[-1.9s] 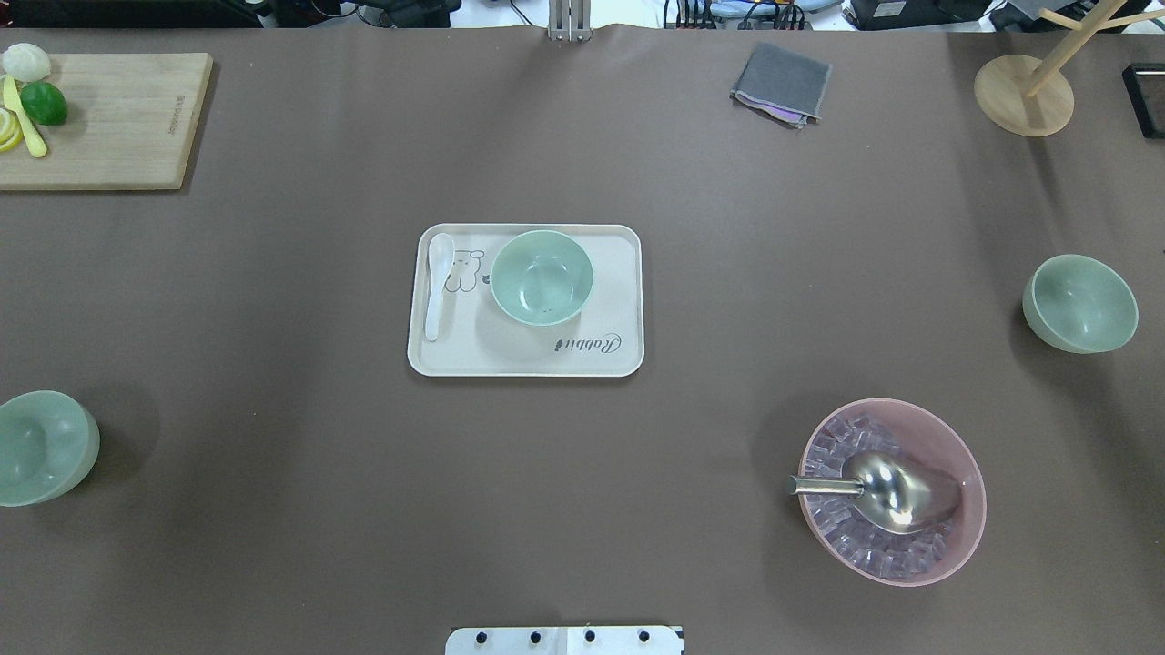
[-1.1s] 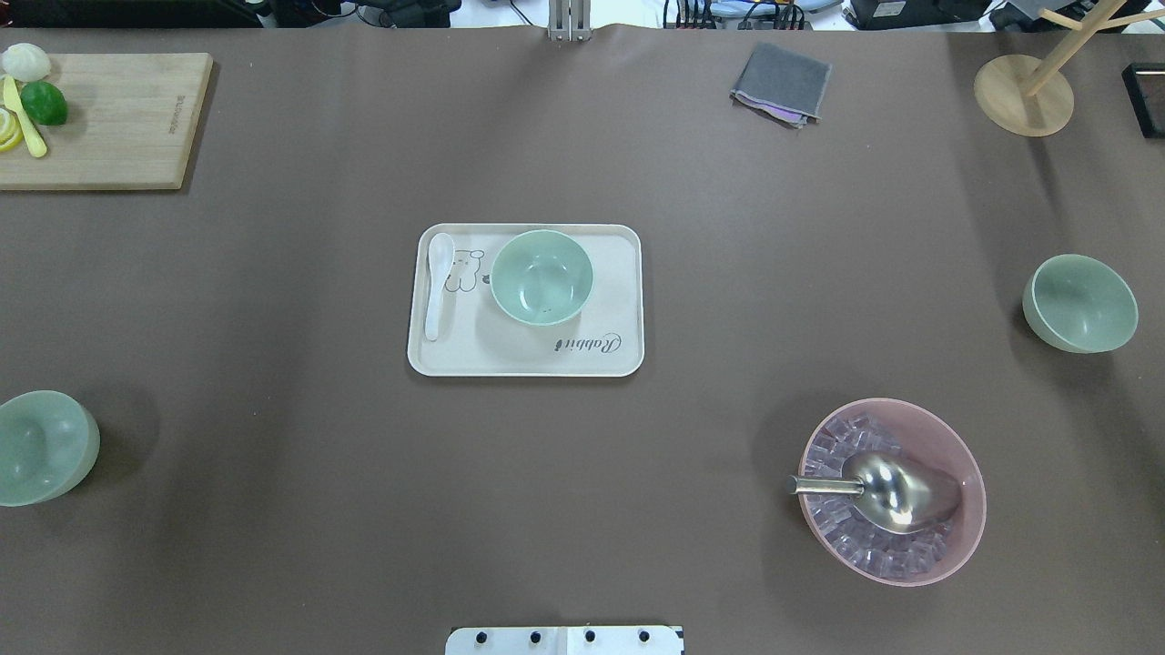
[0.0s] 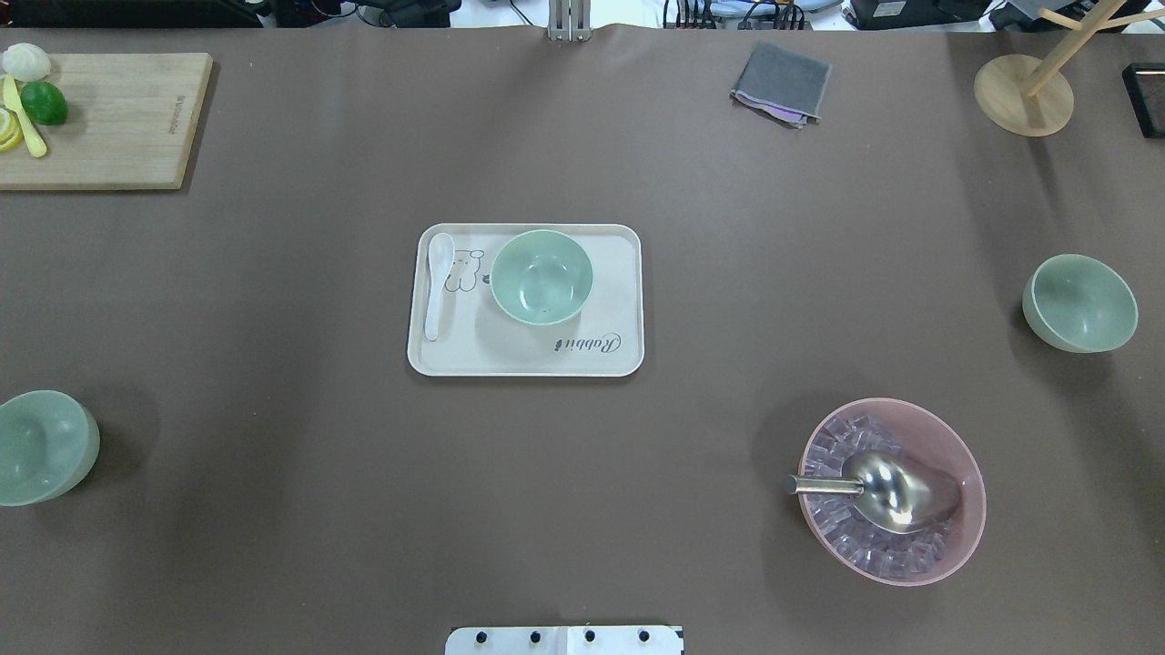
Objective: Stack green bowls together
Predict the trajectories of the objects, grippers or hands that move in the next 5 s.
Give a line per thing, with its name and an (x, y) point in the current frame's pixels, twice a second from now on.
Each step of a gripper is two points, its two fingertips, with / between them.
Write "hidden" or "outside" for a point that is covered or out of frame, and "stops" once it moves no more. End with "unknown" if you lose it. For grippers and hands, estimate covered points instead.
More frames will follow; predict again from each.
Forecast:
green bowl: (1079, 304) (1079, 304) (1079, 304) (1079, 304) (1079, 304) (1045, 274) (1007, 242) (865, 207) (728, 217) (633, 240) (595, 246)
robot's left gripper: outside outside outside outside outside outside outside outside outside outside outside/(6, 435)
robot's right gripper: outside outside outside (1120, 272)/outside (1096, 284)/(1148, 272) (1093, 281)/(1106, 278) (1041, 243)/(1044, 244) (907, 215)/(910, 216) (765, 234)/(768, 235) (674, 259)/(677, 260) (633, 272)/(637, 273)

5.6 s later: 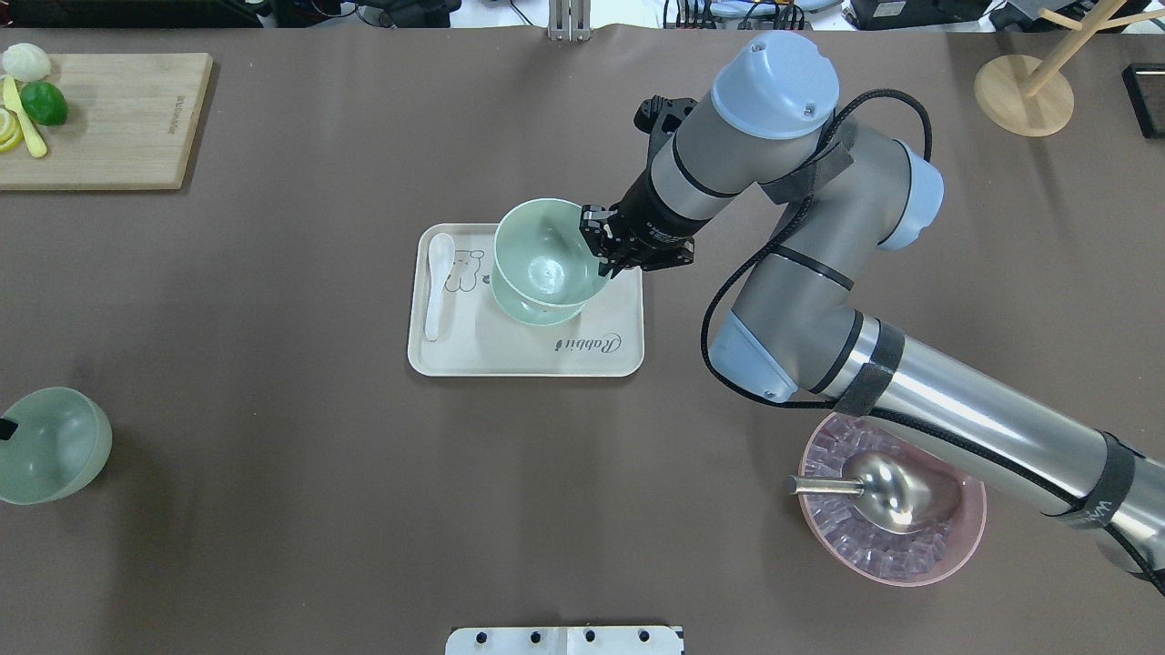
green bowl: (552, 253) (537, 246) (530, 255) (534, 261) (539, 267) (542, 273) (541, 275) (537, 283) stops
green bowl: (49, 446) (73, 419) (102, 399) (243, 349) (385, 299) (517, 255) (549, 269) (563, 264) (538, 276) stops
robot's left gripper: (7, 430)/(9, 431) (31, 412)/(33, 412) (49, 397)/(51, 397) (134, 338)/(136, 338) (319, 246)/(321, 245) (468, 274)/(470, 274) (497, 292)/(500, 291) (514, 274)/(517, 273) (469, 241)/(480, 238) (434, 237)/(483, 222) (320, 209)/(369, 201)
robot's right gripper: (604, 269)/(608, 270) (587, 265)/(590, 266) (581, 275)/(584, 276) (572, 257)/(612, 273) (692, 185)/(756, 216) (866, 179)/(923, 200) (990, 201)/(1044, 211) (1036, 207)/(1090, 214) (1036, 208)/(1090, 214) (1039, 207)/(1093, 213) (1086, 200)/(1141, 199)

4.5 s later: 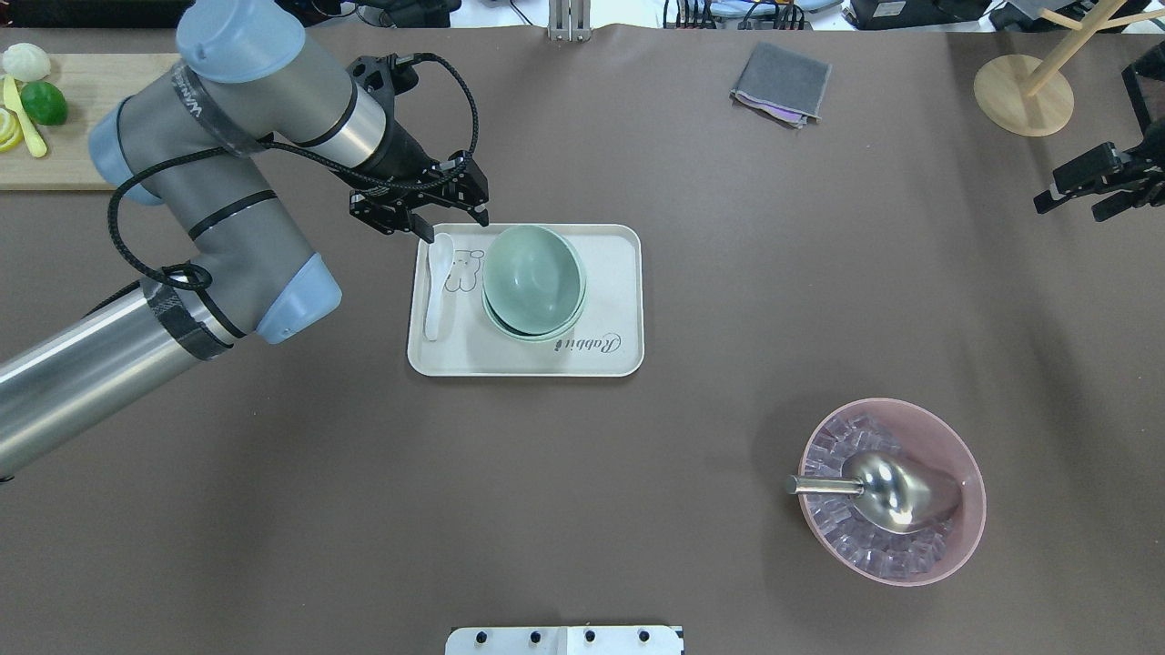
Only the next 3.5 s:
robot's left gripper: (434, 237)/(483, 222) (320, 209)/(369, 201) (105, 203)/(151, 211) outside outside outside outside outside
robot's right gripper: (1039, 207)/(1093, 213) (1086, 200)/(1141, 199) outside outside outside outside outside outside

